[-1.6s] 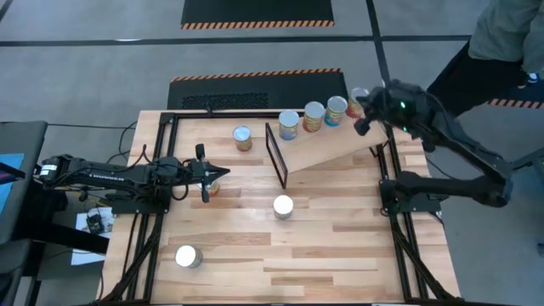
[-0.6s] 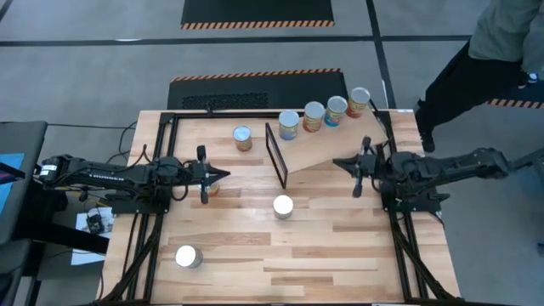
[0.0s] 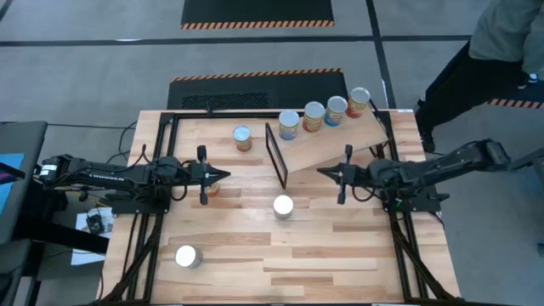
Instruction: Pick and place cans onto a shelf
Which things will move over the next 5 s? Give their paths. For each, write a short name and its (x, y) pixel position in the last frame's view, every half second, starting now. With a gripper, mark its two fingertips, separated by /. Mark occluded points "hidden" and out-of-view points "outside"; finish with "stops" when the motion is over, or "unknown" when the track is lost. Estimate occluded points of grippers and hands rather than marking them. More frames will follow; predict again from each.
robot's left gripper: (231, 174)/(231, 174) (231, 173)/(231, 173) (231, 173)/(231, 173) (231, 173)/(231, 173) (231, 173)/(231, 173) (231, 171)/(231, 171) (240, 172)/(240, 172) (223, 176)/(223, 177) (211, 180)/(213, 186) (210, 180)/(212, 186) (216, 189)/(216, 189)
robot's right gripper: (317, 170)/(317, 169) (324, 165)/(324, 163) (323, 168)/(323, 167) (323, 168)/(323, 166) (327, 166)/(328, 165) (338, 174)/(338, 173) (336, 176)/(336, 175) (336, 180)/(336, 178) (337, 183)/(337, 181) stops

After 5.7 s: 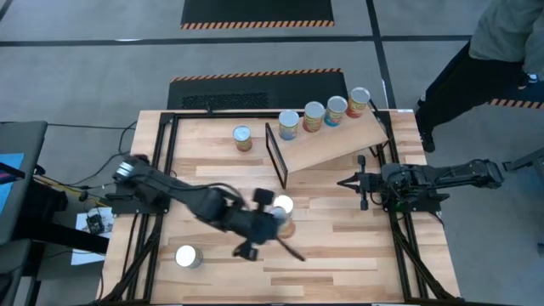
red and yellow can: (281, 223) (301, 212) (308, 209) stops
robot's left gripper: (273, 226)/(273, 226) (301, 215)/(301, 215) (305, 214)/(305, 214) (307, 214)/(307, 214) (312, 209)/(311, 213) (298, 211)/(298, 211) (259, 196)/(259, 196) (228, 179)/(228, 179) (223, 178)/(223, 178) stops

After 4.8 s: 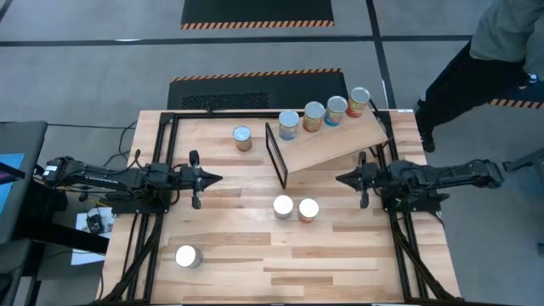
red and yellow can: (308, 211) (308, 211) (308, 211) (309, 210) (317, 207) (325, 204) (358, 156) (369, 129) (370, 125) stops
robot's right gripper: (336, 179)/(336, 177) (334, 185)/(334, 185) (317, 211)/(316, 208) (313, 221)/(311, 212) (309, 214)/(309, 212) (324, 209)/(324, 208) (357, 152)/(357, 152) (363, 130)/(363, 130) (366, 128)/(366, 128) (367, 124)/(368, 123) (365, 123)/(367, 120)

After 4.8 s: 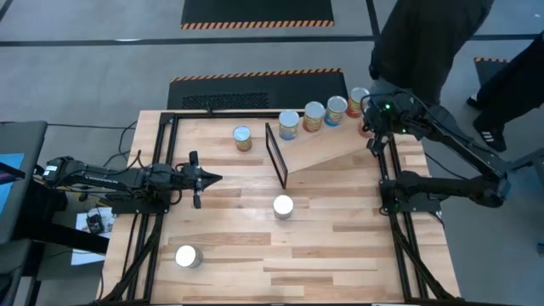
pale blue label can: (283, 207) (283, 207) (283, 207) (283, 207) (283, 207) (283, 207) (283, 207) (283, 206) (278, 212) (296, 173) (297, 147)
robot's left gripper: (222, 178)/(222, 178) (222, 178)/(222, 178) (222, 178)/(222, 178) (222, 178)/(222, 178) (227, 187)/(227, 187) (259, 203)/(259, 204) (282, 213)/(280, 220) (283, 207)/(282, 214) (279, 218)/(279, 218) (296, 178)/(296, 178) (299, 145)/(299, 145)
robot's right gripper: (367, 123)/(368, 121) (364, 121)/(366, 117) (368, 119)/(370, 116) (353, 123)/(354, 122) (330, 163)/(330, 162) (330, 177)/(330, 176) (332, 173)/(332, 172) stops

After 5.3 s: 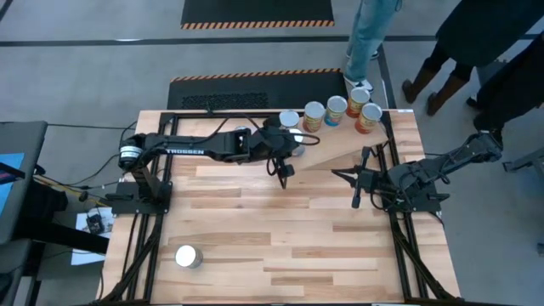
orange label can: (242, 139) (242, 139) hidden hidden (242, 139) (243, 138) (243, 143) (249, 174) (286, 217) (300, 200) (298, 197)
robot's left gripper: (297, 144)/(297, 144) (295, 140)/(295, 142) (292, 135)/(293, 139) (257, 145)/(257, 145) (238, 140)/(239, 141) (244, 138)/(245, 144) (244, 139)/(244, 139) (245, 181)/(245, 181) (283, 220)/(283, 220) (302, 205)/(302, 205) (300, 203)/(300, 206)

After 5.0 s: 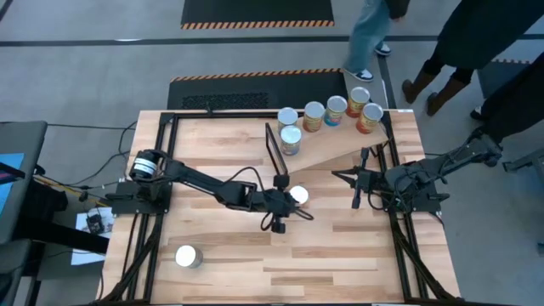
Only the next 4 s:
robot's left gripper: (300, 203)/(300, 206) (284, 216)/(284, 216) (252, 206)/(252, 206) (240, 188)/(240, 188) stops
robot's right gripper: (332, 173)/(332, 172) (330, 175)/(330, 174) (315, 186)/(315, 185) (302, 217)/(302, 215) (299, 205)/(299, 196) (291, 205)/(292, 199) (290, 199)/(292, 195) (302, 199)/(303, 196) (308, 197)/(309, 194)

